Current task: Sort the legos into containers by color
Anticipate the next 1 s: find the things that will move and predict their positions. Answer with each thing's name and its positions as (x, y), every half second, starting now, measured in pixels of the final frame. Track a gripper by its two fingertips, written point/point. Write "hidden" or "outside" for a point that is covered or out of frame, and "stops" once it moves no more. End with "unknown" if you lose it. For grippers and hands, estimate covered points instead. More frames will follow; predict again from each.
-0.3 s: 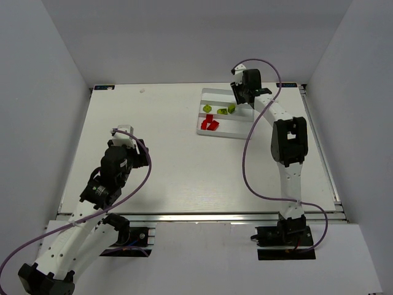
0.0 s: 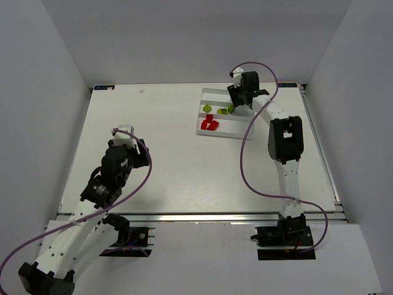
robot's left gripper: (130, 148)/(147, 148) (130, 148)/(150, 149) (137, 146)/(157, 151)
robot's right gripper: (234, 102)/(244, 97) (235, 109)/(248, 103) (240, 143)/(256, 135)

